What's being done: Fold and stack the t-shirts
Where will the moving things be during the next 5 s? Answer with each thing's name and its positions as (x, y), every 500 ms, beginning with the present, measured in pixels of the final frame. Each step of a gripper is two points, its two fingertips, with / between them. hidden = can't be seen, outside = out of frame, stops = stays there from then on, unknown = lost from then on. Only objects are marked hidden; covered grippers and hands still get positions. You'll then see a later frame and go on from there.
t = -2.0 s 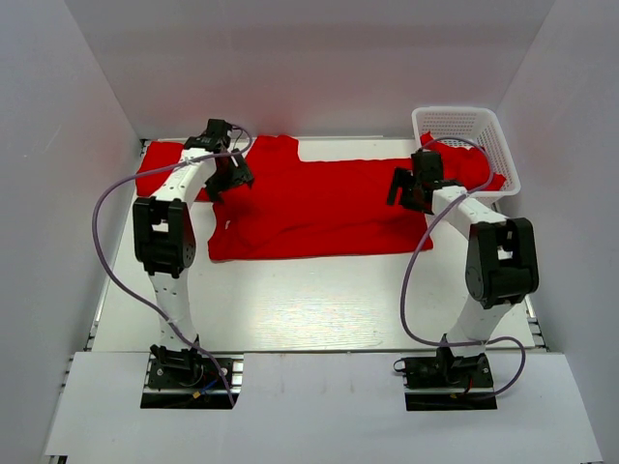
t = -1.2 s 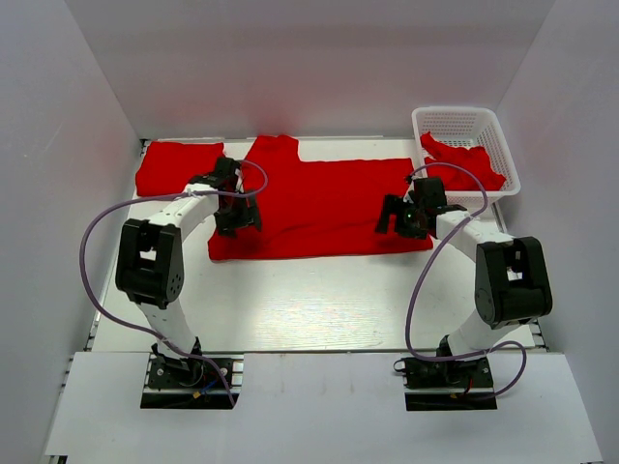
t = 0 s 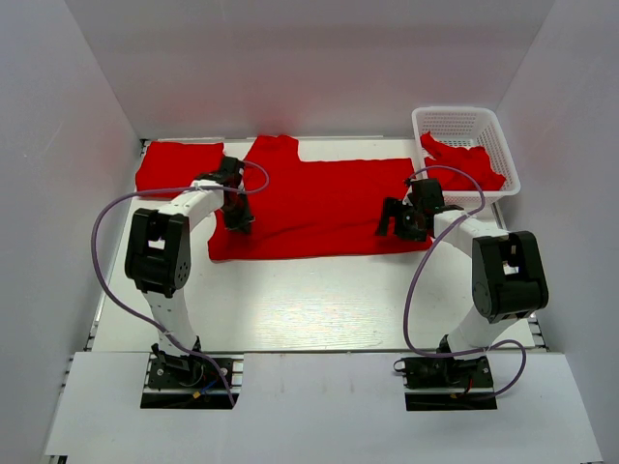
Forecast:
red t-shirt: (314, 206) (314, 205) (316, 202) (317, 199) (317, 198) (317, 198) (318, 197) (320, 195) (321, 193) (319, 192) (316, 203)
robot's left gripper: (249, 233)/(249, 233) (259, 205)/(259, 205) (265, 190)/(265, 190) (264, 165)/(288, 165) (260, 168)/(285, 167) (264, 195)/(289, 195) (272, 192)/(295, 190) (281, 172)/(303, 170) (290, 154)/(310, 154) (251, 190)/(277, 190) (235, 227)/(262, 222)

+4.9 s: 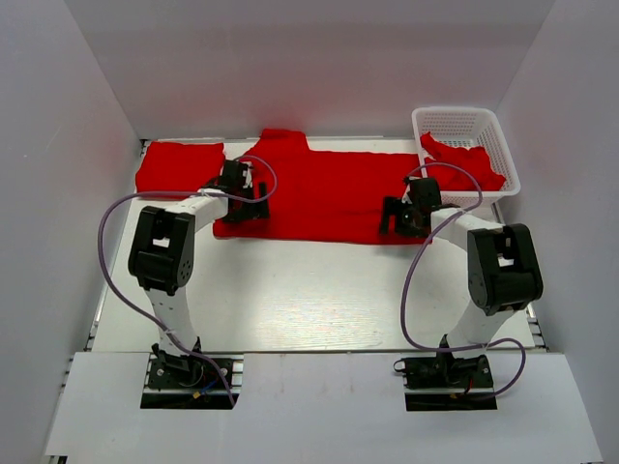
red t-shirt: (319, 192) (306, 235) (302, 255) (302, 262) (302, 262) (302, 262) (302, 262) (302, 262) (302, 262) (301, 261) (306, 267)
robot's left gripper: (238, 222)/(265, 218) (218, 283)/(247, 272) (213, 271)/(243, 257) (225, 187)/(254, 180) (226, 178)/(252, 172) (230, 176)/(251, 172) (241, 173)/(241, 173) (243, 176)/(243, 176) (244, 179)/(244, 179) (242, 185)/(242, 185) (239, 206)/(239, 206)
robot's right gripper: (380, 231)/(406, 234) (379, 267)/(403, 273) (382, 280)/(407, 286) (384, 208)/(412, 213) (374, 197)/(401, 200) (376, 195)/(403, 199) (377, 198)/(404, 202) (377, 192)/(403, 199) (388, 200)/(398, 203) (391, 199)/(391, 199) (395, 206)/(395, 206)

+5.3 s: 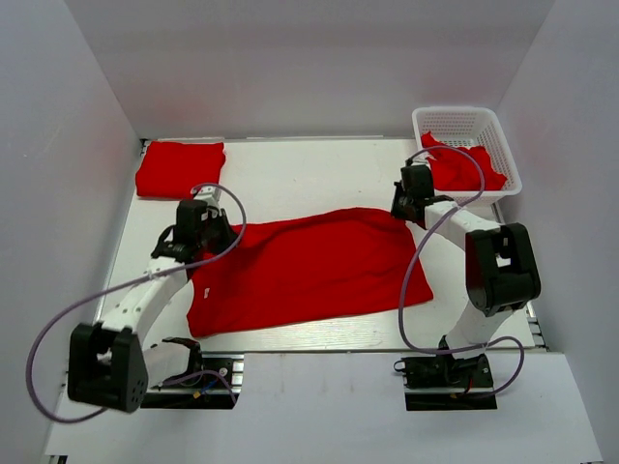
red t-shirt: (309, 271) (312, 277) (312, 280) (312, 281) (311, 278) (310, 275) (309, 265) (310, 249) (310, 244) stops
robot's left gripper: (240, 238)/(240, 238) (235, 268)/(235, 268) (240, 297)/(240, 297) (220, 310)/(247, 296) (216, 290)/(244, 276) (220, 281)/(247, 268) (233, 240)/(259, 229) (306, 163)/(324, 158) (320, 163)/(337, 159) (284, 106)/(311, 103) (244, 292)/(273, 284)
robot's right gripper: (397, 211)/(397, 211) (400, 211)/(400, 211) (403, 220)/(403, 220) (400, 232)/(429, 238) (384, 225)/(412, 226) (369, 246)/(394, 248) (377, 250)/(401, 253) (317, 325)/(329, 311) (303, 312)/(314, 293) (322, 283)/(346, 273) (344, 315)/(371, 316)

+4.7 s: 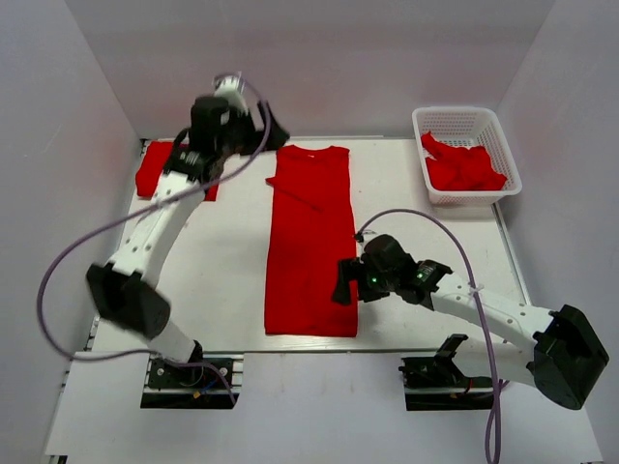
red t-shirt: (310, 244) (310, 244) (310, 244) (311, 243) (312, 242) (312, 226) (312, 215) (312, 209) stops
robot's left gripper: (260, 143)/(289, 139) (241, 309)/(270, 301) (248, 332)/(272, 325) (266, 334)/(276, 332) (276, 321)/(276, 321) (286, 277)/(286, 277) (281, 237)/(281, 237) (275, 213)/(275, 213) (276, 206)/(276, 206) (260, 197)/(287, 190) (248, 205)/(277, 198)
robot's right gripper: (332, 299)/(357, 294) (343, 319)/(370, 323) (338, 324)/(362, 329) (341, 328)/(348, 329) (348, 323)/(348, 323) (341, 281)/(341, 281) (345, 249)/(345, 249) (343, 229)/(343, 229) (343, 219)/(343, 219) (328, 199)/(351, 205) (337, 198)/(360, 205)

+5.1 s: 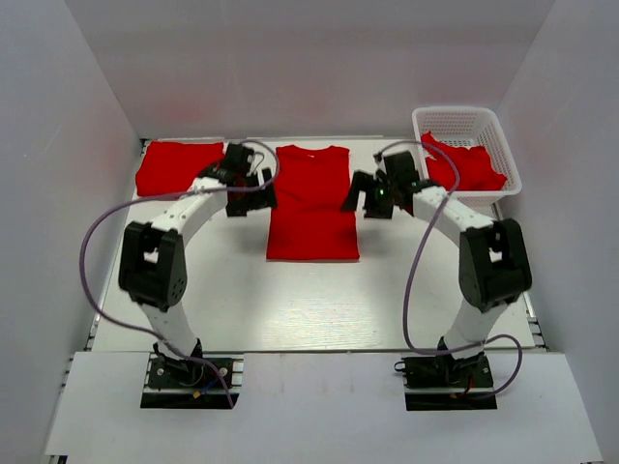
red t-shirt: (312, 205) (312, 205) (311, 210) (310, 219) (312, 231) (312, 230) (312, 227) (310, 223) stops
robot's left gripper: (248, 214)/(276, 208) (254, 252)/(282, 247) (270, 254)/(280, 252) (275, 268)/(275, 268) (274, 266)/(274, 266) (273, 232)/(273, 232) (268, 210)/(268, 210) (267, 201)/(267, 201) (252, 193)/(277, 183) (254, 209)/(279, 204) (265, 218)/(290, 217)
robot's right gripper: (341, 210)/(364, 216) (347, 250)/(369, 256) (346, 254)/(355, 257) (358, 261)/(358, 261) (372, 268)/(372, 268) (369, 233)/(369, 233) (362, 209)/(362, 209) (355, 198)/(355, 198) (343, 181)/(364, 190) (351, 181)/(374, 188) (364, 210)/(389, 216)

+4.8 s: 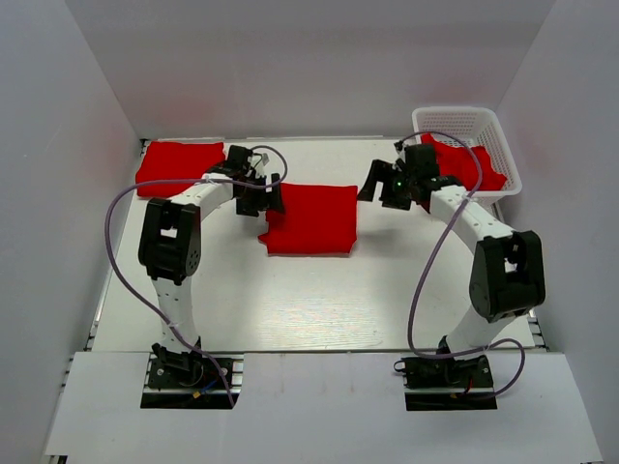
red t-shirt: (310, 219) (313, 219) (303, 210) (270, 186) (234, 164) (212, 160) (204, 159) (199, 156) (190, 159) (186, 166) (185, 171)
robot's left gripper: (260, 215)/(284, 212) (276, 220)/(294, 220) (288, 216)/(288, 216) (270, 170)/(270, 170) (229, 143)/(230, 144) (208, 137)/(208, 137) (200, 135)/(200, 135) (196, 128)/(197, 128) (175, 129)/(175, 129) (162, 145)/(163, 145) (126, 144)/(156, 148)
robot's right gripper: (358, 197)/(382, 203) (372, 214)/(399, 220) (396, 216)/(425, 223) (401, 209)/(432, 217) (405, 201)/(435, 209) (402, 196)/(433, 203) (392, 195)/(422, 201) (387, 195)/(416, 201) (384, 189)/(413, 195) (381, 180)/(410, 186) (378, 177)/(406, 183)

